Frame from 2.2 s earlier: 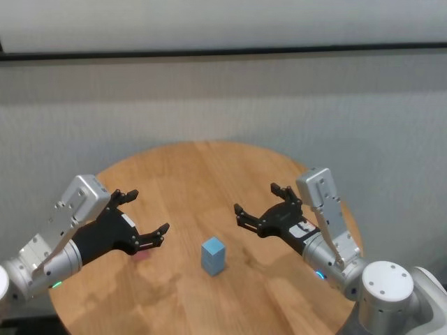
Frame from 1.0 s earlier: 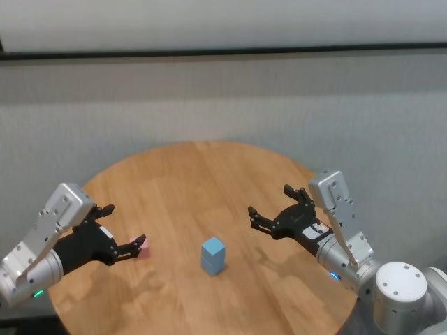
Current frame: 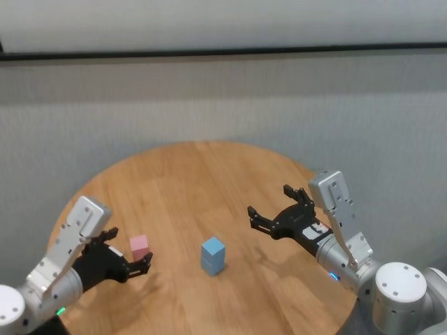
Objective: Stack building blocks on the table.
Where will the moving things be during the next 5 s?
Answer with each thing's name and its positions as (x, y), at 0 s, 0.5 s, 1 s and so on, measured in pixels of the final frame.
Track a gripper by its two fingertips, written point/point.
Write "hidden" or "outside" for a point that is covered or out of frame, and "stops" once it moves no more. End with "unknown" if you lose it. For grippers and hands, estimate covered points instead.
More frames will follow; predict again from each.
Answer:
pink cube block: (140, 248) (140, 248) (140, 248) (140, 248) (140, 248) (140, 248) (140, 248) (139, 247) (137, 246) (141, 239) (159, 227)
left gripper: (117, 229)/(152, 253) (128, 228)/(161, 253) (123, 227)/(156, 251) (124, 231)/(155, 253) (126, 233)/(157, 255) (128, 231)/(159, 252) (129, 230)/(160, 251) (130, 231)/(159, 249) (132, 232)/(155, 246) (140, 226)/(159, 240) (159, 213)/(178, 231)

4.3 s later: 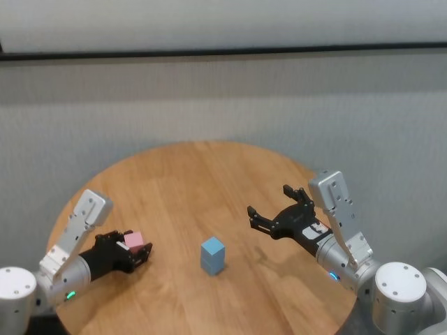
pink cube block: (134, 244) (152, 232) (170, 220) (191, 221) (198, 222) (201, 224) (206, 226) (212, 230) (214, 237) stops
left gripper: (132, 232)/(152, 244) (151, 218)/(170, 235) (171, 205)/(189, 225) (195, 204)/(209, 228) (204, 206)/(216, 231) (207, 207)/(219, 233) (212, 210)/(223, 235) (217, 214)/(229, 239) (220, 223)/(231, 246) (219, 221)/(230, 245) (218, 219)/(230, 242)

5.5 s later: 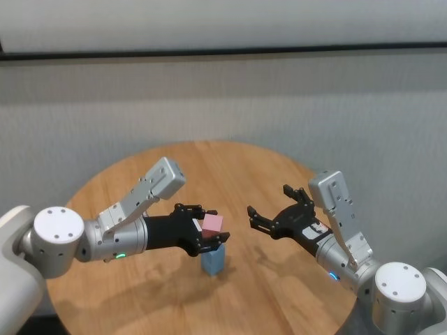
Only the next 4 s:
pink cube block: (212, 227) (212, 228) (214, 232) (214, 235) stops
left gripper: (217, 212)/(229, 234) (217, 213)/(230, 235) (219, 218)/(231, 240) (218, 220)/(231, 242) (217, 221)/(229, 242) (217, 221)/(230, 243) (210, 203)/(230, 232) (195, 182)/(219, 214) (179, 161)/(206, 195)

